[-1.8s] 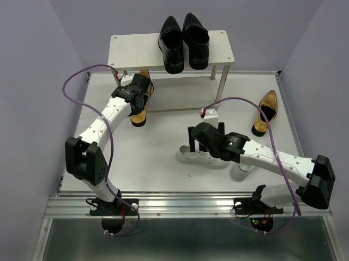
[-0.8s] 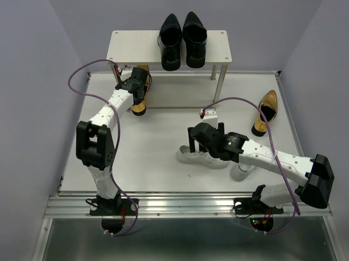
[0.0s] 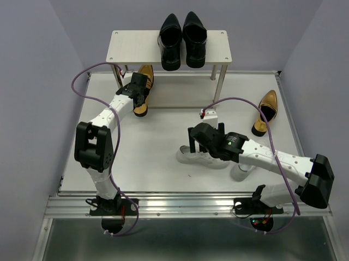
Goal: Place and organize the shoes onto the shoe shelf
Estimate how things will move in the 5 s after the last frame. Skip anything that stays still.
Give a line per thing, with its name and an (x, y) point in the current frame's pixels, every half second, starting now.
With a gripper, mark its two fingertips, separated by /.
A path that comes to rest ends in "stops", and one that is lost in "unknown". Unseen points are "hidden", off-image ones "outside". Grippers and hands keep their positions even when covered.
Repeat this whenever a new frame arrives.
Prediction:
gold loafer: (265, 113) (265, 113) (265, 113) (265, 113) (265, 113) (265, 113) (265, 113) (265, 113) (265, 113) (269, 106) (261, 107)
robot's left gripper: (133, 104)/(133, 104) (133, 103)/(133, 103) (133, 98)/(133, 98) (133, 101)/(134, 100) (130, 97)/(138, 94) (127, 99)/(137, 95) (138, 122)/(147, 119) (145, 129)/(154, 127) (143, 131)/(153, 129) (138, 131)/(148, 129) (129, 116)/(139, 113)
robot's right gripper: (193, 143)/(213, 140) (193, 143)/(213, 140) (193, 143)/(213, 140) (194, 143)/(213, 140) (194, 143)/(214, 140) (197, 142)/(217, 140) (221, 135)/(241, 138) (257, 126)/(273, 138) (268, 113)/(278, 129) (271, 123)/(271, 123) (267, 122)/(268, 122)

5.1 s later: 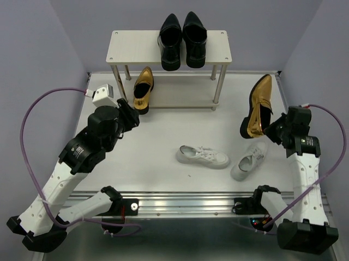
gold loafer: (258, 108) (243, 117) (222, 128) (192, 123) (175, 104) (168, 93) (165, 89) (162, 87) stops
robot's left gripper: (127, 114)/(138, 111) (129, 112)/(140, 108) (133, 103)/(143, 99) (112, 98)/(122, 92) (102, 96)/(111, 89) (100, 96)/(110, 89) (99, 96)/(109, 90) (97, 98)/(107, 91) (97, 99)/(107, 92) stops
robot's right gripper: (262, 129)/(262, 129) (250, 137)/(251, 138) (237, 144)/(237, 144) (207, 138)/(207, 138) (190, 115)/(191, 115) (179, 105)/(179, 105) (173, 100)/(173, 100) (171, 99)/(172, 99) (165, 94)/(172, 97) (159, 91)/(169, 95) (164, 92)/(164, 93)

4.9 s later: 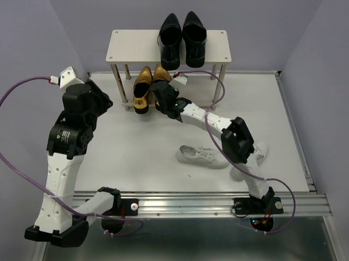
white sneaker: (202, 157) (202, 157) (202, 157) (202, 157) (202, 157) (202, 157) (202, 157) (202, 157) (191, 150) stops
robot's left gripper: (97, 101)/(107, 95) (96, 101)/(106, 95) (96, 102)/(106, 95) (97, 103)/(107, 97) (99, 105)/(108, 99) (124, 117)/(133, 114) (169, 134)/(182, 139) (176, 143)/(186, 149) (176, 146)/(176, 146) (166, 154)/(178, 153) (171, 149)/(184, 152)
robot's right gripper: (163, 92)/(165, 93) (163, 92)/(163, 92) (154, 91)/(160, 94) (153, 93)/(163, 96) (162, 106)/(176, 109) (198, 132)/(216, 135) (231, 127)/(250, 135) (233, 128)/(252, 136) (232, 127)/(251, 135) (230, 128)/(249, 135) (229, 128)/(248, 135)

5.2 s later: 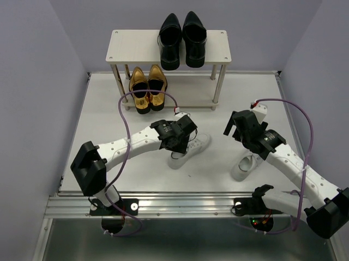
white sneaker: (189, 151) (189, 151) (183, 133) (188, 139) (190, 141) (190, 141) (190, 125) (180, 105) (179, 99) (179, 95) (179, 91)
robot's left gripper: (168, 146)/(180, 149) (172, 152)/(176, 154) (171, 146)/(171, 146) (177, 149)/(184, 147) (178, 149)/(186, 147) (183, 150)/(183, 150) (181, 133)/(181, 133) (172, 116)/(172, 116) (173, 110)/(173, 110) (174, 106)/(174, 106) (174, 103)/(174, 103)

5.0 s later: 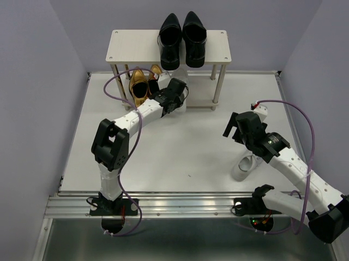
white sneaker: (250, 160) (250, 160) (250, 160) (250, 160) (238, 154) (206, 150) (191, 149) (191, 149) (194, 145) (198, 136) (204, 116)
robot's left gripper: (174, 103)/(174, 103) (174, 103)/(177, 102) (173, 100)/(180, 98) (175, 106)/(188, 102) (175, 122)/(189, 120) (155, 132)/(169, 128) (139, 133)/(152, 127) (136, 133)/(150, 127) (133, 133)/(147, 126) (127, 133)/(141, 126) (124, 131)/(137, 124)
robot's right gripper: (227, 129)/(246, 136) (227, 130)/(246, 136) (229, 136)/(247, 144) (227, 153)/(245, 162) (229, 159)/(230, 159) (189, 157)/(193, 155) (189, 151)/(202, 147) (197, 156)/(211, 156) (199, 158)/(199, 158) (212, 140)/(212, 140) (215, 121)/(215, 121)

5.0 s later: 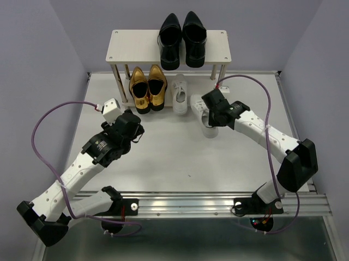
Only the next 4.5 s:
white sneaker: (204, 116) (202, 105) (199, 95) (197, 90) (196, 89) (196, 89) (195, 89) (194, 88) (196, 87) (197, 87)
robot's right gripper: (215, 121)/(215, 121) (213, 110)/(213, 111) (209, 101)/(209, 101) (205, 96)/(205, 96) (204, 96)/(204, 96) (203, 97)/(203, 98) (202, 97)/(203, 97) (203, 95)/(203, 95) (206, 92)/(206, 92) (201, 90)/(209, 91)

